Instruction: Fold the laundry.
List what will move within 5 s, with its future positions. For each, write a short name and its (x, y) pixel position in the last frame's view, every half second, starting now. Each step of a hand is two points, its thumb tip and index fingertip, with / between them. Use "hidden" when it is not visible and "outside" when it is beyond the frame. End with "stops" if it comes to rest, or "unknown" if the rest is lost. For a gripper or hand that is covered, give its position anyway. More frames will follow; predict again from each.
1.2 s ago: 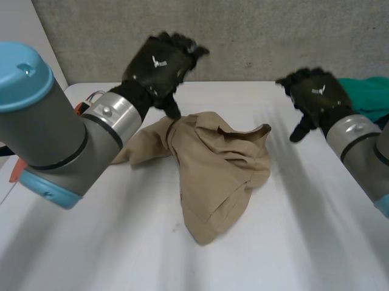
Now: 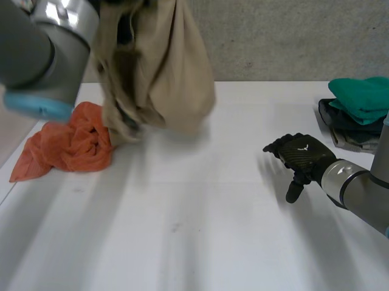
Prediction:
khaki shorts: (153, 65) (176, 103) (199, 141) (212, 147) (221, 130) (232, 140) (228, 135) (214, 146) (210, 75) (208, 98) (209, 157)
left gloved robot hand: (125, 41)/(137, 13) (133, 82)/(153, 52) (142, 122)/(169, 90) (150, 132)/(173, 106) (158, 125)/(171, 95) (164, 147)/(178, 102) (167, 149)/(175, 125) (145, 130)/(156, 116) outside (138, 186)/(150, 169) (145, 178)/(159, 159)
right gloved robot hand: (290, 201)/(264, 150) (285, 203)/(265, 155) (279, 206)/(266, 160) (284, 159)/(274, 125) (291, 95)/(281, 65) (283, 121)/(272, 77) (281, 150)/(269, 122) (296, 139)/(283, 120) outside (282, 184)/(266, 165) (289, 195)/(271, 175)

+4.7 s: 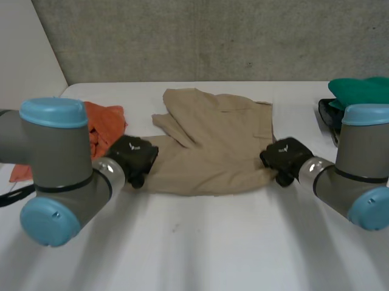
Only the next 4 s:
khaki shorts: (205, 149) (212, 163) (219, 178) (219, 180) (219, 179) (219, 179) stops
left gloved robot hand: (138, 186)/(150, 169) (150, 173)/(166, 152) (161, 161)/(183, 135) (170, 153)/(187, 135) (171, 149)/(183, 136) (165, 148)/(175, 133) (160, 159)/(170, 144) (155, 190)/(167, 172) (151, 222)/(165, 201)
right gloved robot hand: (282, 184)/(266, 165) (294, 203)/(274, 183) (306, 223)/(283, 200) (313, 226)/(289, 202) (315, 225)/(290, 201) (315, 223)/(290, 200) (315, 220)/(291, 198) (314, 215)/(295, 195) (313, 210)/(299, 192)

